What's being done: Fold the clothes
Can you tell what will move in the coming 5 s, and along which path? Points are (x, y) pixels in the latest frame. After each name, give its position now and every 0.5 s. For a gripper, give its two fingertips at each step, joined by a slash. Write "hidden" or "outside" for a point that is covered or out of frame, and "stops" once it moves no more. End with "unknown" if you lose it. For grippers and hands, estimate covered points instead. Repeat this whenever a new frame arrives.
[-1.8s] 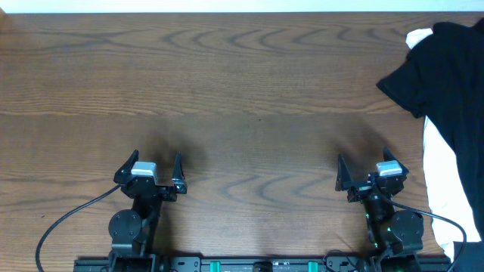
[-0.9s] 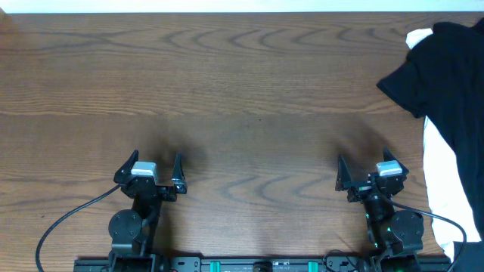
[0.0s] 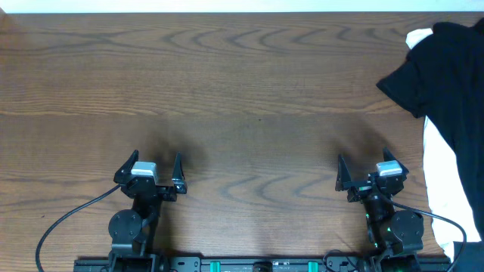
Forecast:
robot's right gripper: (340, 155)/(381, 149) (340, 155)/(381, 149) (340, 155)/(381, 149) (341, 154)/(382, 149) (351, 149)/(395, 145) (383, 99)/(438, 98) (412, 49)/(463, 53) (409, 62)/(431, 68) (385, 80)/(405, 87) (394, 82)/(394, 82) (422, 43)/(422, 43)

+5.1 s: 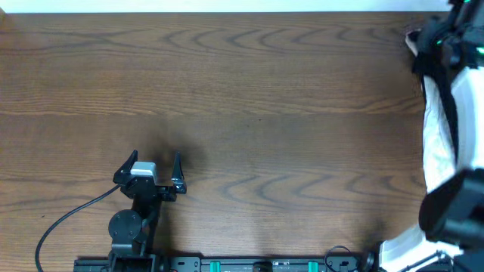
black t-shirt: (454, 97) (430, 107) (369, 115) (291, 122) (272, 124) stops
robot's left gripper: (139, 151)/(178, 153) (139, 151)/(178, 153) (139, 151)/(178, 153) (138, 151)/(178, 153) (139, 151)/(178, 153) (139, 151)/(178, 153) (139, 151)/(178, 153) (139, 151)/(178, 153) (142, 144)/(183, 150) (140, 68)/(184, 77) (179, 54)/(208, 59)
robot's right gripper: (436, 28)/(436, 28) (368, 10)/(368, 10) (229, 73)/(229, 73) (165, 128)/(172, 119) (197, 93)/(224, 69) (331, 48)/(369, 46) (390, 83)/(409, 88) (387, 121)/(404, 128) (382, 118)/(402, 128) (375, 115)/(407, 130) (376, 115)/(407, 130)

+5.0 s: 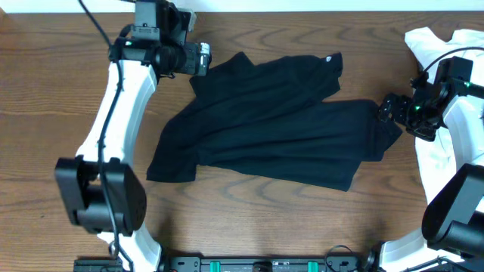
black t-shirt: (271, 124) (271, 124) (269, 124) (234, 122) (228, 122) (228, 122) (228, 122) (228, 122) (228, 122) (236, 126) (247, 131)
robot's left gripper: (179, 54)/(208, 59) (208, 82)/(212, 83) (198, 90)/(201, 90) (155, 102)/(156, 102) (153, 84)/(156, 82) (135, 74)/(159, 62) (133, 80)/(158, 68) (141, 104)/(165, 95) (147, 112)/(170, 106) (144, 110)/(165, 105) (148, 106)/(170, 100)
robot's right gripper: (376, 115)/(407, 130) (376, 115)/(407, 130) (375, 115)/(407, 130) (376, 115)/(407, 130) (376, 115)/(407, 130) (389, 120)/(426, 129) (363, 106)/(389, 125) (318, 146)/(336, 155) (316, 166)/(316, 166) (357, 196)/(357, 196) (354, 184)/(362, 188)

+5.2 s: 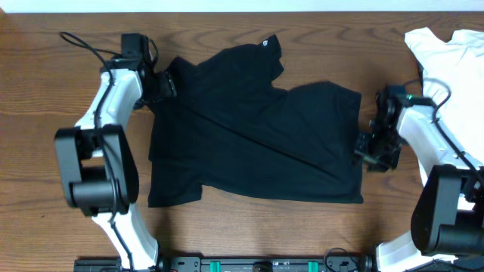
robot's left gripper: (145, 97)/(170, 90) (141, 86)/(168, 77) (143, 85)/(170, 75) (144, 88)/(171, 78) (144, 88)/(171, 78) (144, 89)/(171, 79) (144, 89)/(170, 79) (143, 89)/(170, 79) (143, 90)/(170, 80) (143, 90)/(170, 80) (145, 94)/(172, 84)
robot's right gripper: (354, 162)/(367, 168) (359, 100)/(383, 108) (358, 89)/(366, 91) (353, 102)/(360, 104) (349, 98)/(358, 102) (352, 103)/(352, 103) (351, 103)/(357, 108) (352, 110)/(357, 114) (347, 104)/(356, 112) (345, 105)/(351, 110) (344, 108)/(348, 110)

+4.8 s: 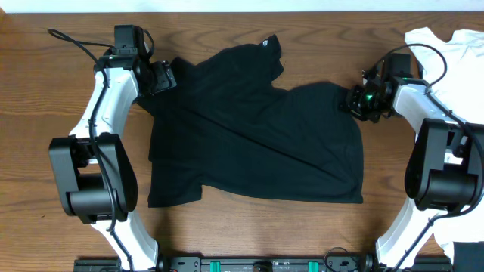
robot's right gripper: (341, 108)/(344, 110) (346, 104)/(359, 111) (347, 106)/(358, 112) (349, 93)/(360, 98) (348, 100)/(360, 104) (347, 108)/(356, 111) (346, 108)/(352, 110) (344, 108)/(348, 109) (347, 111)/(347, 111) (367, 108)/(367, 108) (383, 110)/(383, 110)

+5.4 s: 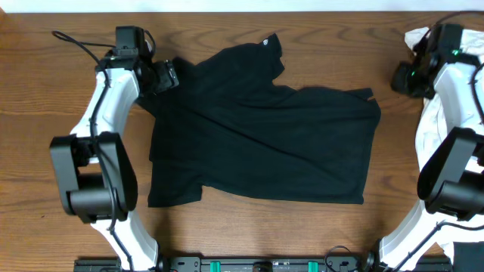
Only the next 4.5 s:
robot's left gripper: (148, 87)/(174, 77) (162, 110)/(163, 109) (163, 138)/(163, 138) (169, 167)/(170, 167) (173, 175)/(173, 175) (167, 190)/(168, 190) (159, 197)/(160, 197) (159, 199)/(160, 198) (148, 128)/(159, 121) (175, 50)/(181, 49)
robot's right gripper: (398, 82)/(404, 84) (383, 90)/(383, 90) (371, 101)/(371, 101) (370, 94)/(370, 94) (369, 85)/(369, 85) (357, 88)/(357, 88) (354, 94)/(354, 94) (362, 87)/(362, 87) (360, 64)/(361, 64) (373, 57)/(405, 64)

